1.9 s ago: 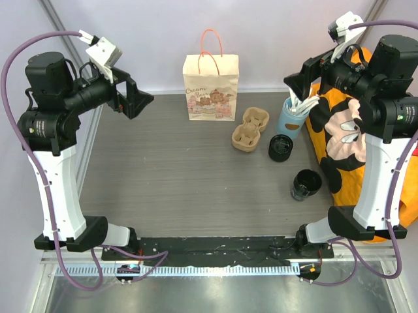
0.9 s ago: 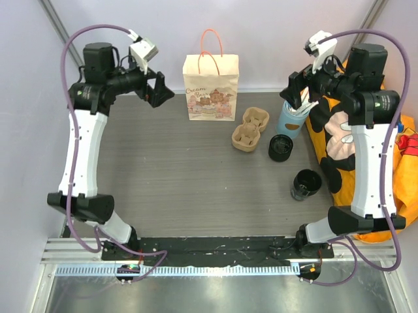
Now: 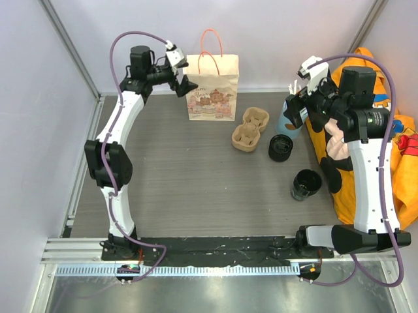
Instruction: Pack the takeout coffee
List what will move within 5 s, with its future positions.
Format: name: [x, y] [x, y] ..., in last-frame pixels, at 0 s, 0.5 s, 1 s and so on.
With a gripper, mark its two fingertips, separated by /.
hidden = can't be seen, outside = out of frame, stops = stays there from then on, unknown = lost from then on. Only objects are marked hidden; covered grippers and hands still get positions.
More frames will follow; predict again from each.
paper bag with orange handles: [211, 88] [211, 88] [211, 88] [206, 91] [190, 111] [181, 128] [177, 127] [175, 127] [178, 129] stops
robot's left gripper: [189, 65]/[198, 85] [195, 51]/[206, 69] [204, 57]/[207, 62] [204, 59]/[205, 59] [189, 63]/[190, 64] [175, 85]/[176, 85] [165, 103]/[165, 103] [161, 99]/[167, 100] [171, 98]/[177, 99] [173, 99]/[191, 105] [157, 79]/[180, 92]
robot's right gripper: [286, 112]/[308, 95] [284, 112]/[306, 95] [281, 112]/[302, 96] [279, 112]/[299, 96] [276, 108]/[296, 93] [273, 105]/[294, 90] [273, 107]/[294, 93] [274, 108]/[295, 94] [273, 110]/[294, 96] [272, 111]/[292, 97] [262, 115]/[279, 100]

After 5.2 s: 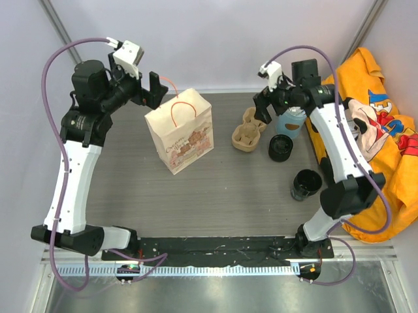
robot's left gripper: [142, 74]/[167, 87] [139, 82]/[159, 93] [147, 83]/[163, 95] [148, 90]/[162, 103] [148, 93]/[162, 105] [148, 95]/[162, 106] stops
robot's right gripper: [256, 116]/[272, 101] [251, 122]/[263, 107] [248, 127]/[257, 114] [248, 132]/[255, 121] [248, 132]/[254, 124] [248, 132]/[253, 125] [249, 128]/[254, 119] [249, 129]/[254, 120] [249, 129]/[254, 121] [249, 131]/[254, 124] [250, 128]/[252, 126]

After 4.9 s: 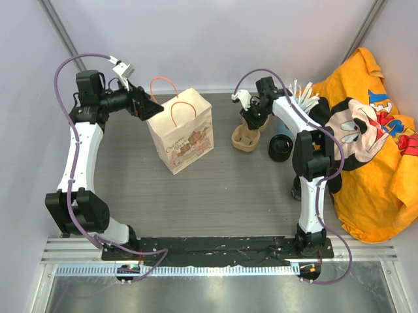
brown cardboard cup carrier: [251, 128] [250, 126] [248, 106] [239, 83] [226, 77] [213, 71] [201, 73] [185, 83] [181, 90] [178, 92] [178, 89]
robot's left gripper: [150, 96]/[163, 107] [150, 96]/[163, 107] [150, 95]/[163, 104] [147, 85]/[161, 94] [147, 76]/[162, 87] [159, 76]/[162, 80] [162, 85]/[163, 86] [165, 88]/[166, 89] [169, 90]/[170, 91] stops
robot's right gripper: [250, 129]/[252, 126] [251, 127]/[251, 127] [251, 103]/[251, 103] [243, 75]/[243, 75] [231, 68]/[231, 68] [218, 68]/[218, 68] [205, 74]/[205, 74] [189, 82]/[189, 82] [184, 91]/[184, 91] [178, 97]/[178, 97] [183, 87]/[183, 87]

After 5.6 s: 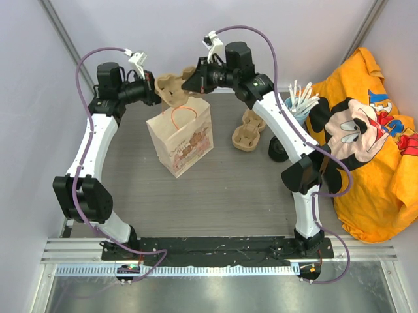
brown cardboard cup carrier: [178, 87] [178, 98] [178, 102] [178, 106] [179, 99] [185, 97] [189, 96] [189, 101] [189, 107] [189, 112] [187, 113]
robot's right gripper: [183, 88]/[183, 87] [182, 99]/[182, 99] [181, 104]/[182, 104] [180, 107]/[180, 107] [179, 107]/[179, 107] [183, 106]/[183, 106] [194, 97]/[194, 97] [195, 104]/[195, 104] [192, 107]/[192, 107] [193, 113]/[193, 113] [195, 112]/[195, 112]

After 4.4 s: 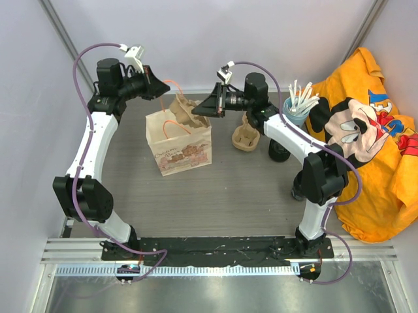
paper bag with orange handles: [179, 138] [182, 138] [185, 138] [185, 139] [189, 137] [191, 135] [193, 134] [192, 130] [191, 128] stops
brown cardboard cup carrier: [189, 112] [188, 112] [186, 113] [183, 119] [186, 122] [188, 124] stops
robot's left gripper: [169, 87]/[170, 87] [170, 87]/[171, 87] [170, 90]/[170, 90] [167, 91]/[168, 91] [168, 93]/[169, 93] [177, 95]/[178, 96] [177, 92]/[178, 93] [180, 94]/[181, 94] [177, 93]/[177, 93] [172, 93]/[173, 93] [171, 93]/[171, 93]
robot's right gripper: [193, 112]/[193, 113] [195, 112]/[195, 112] [191, 115]/[191, 116] [187, 121]/[188, 121] [193, 121]/[193, 121] [195, 122]/[195, 122] [198, 121]/[198, 121] [199, 123]/[200, 123] [199, 123]/[199, 122] [199, 116]/[199, 116] [196, 115]/[196, 115]

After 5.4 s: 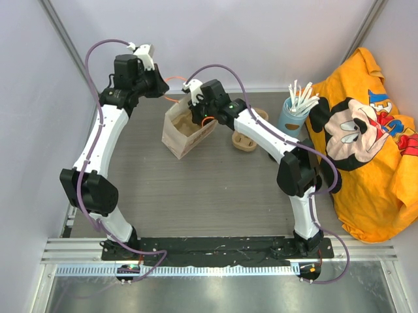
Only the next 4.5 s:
brown cardboard cup carrier: [191, 124] [189, 124] [189, 125] [189, 125] [188, 126] [188, 134] hidden hidden hidden hidden
robot's left gripper: [167, 87]/[168, 86] [165, 84]/[166, 84] [164, 82]/[164, 82] stops
robot's right gripper: [194, 121]/[195, 120] [192, 119]/[192, 119] [191, 121]/[192, 121] [191, 121]/[191, 121] [190, 121]/[191, 120] [187, 121]/[192, 116] [182, 119]/[193, 107] [181, 103]/[194, 86] [191, 92]/[207, 74] [200, 109]/[211, 89]

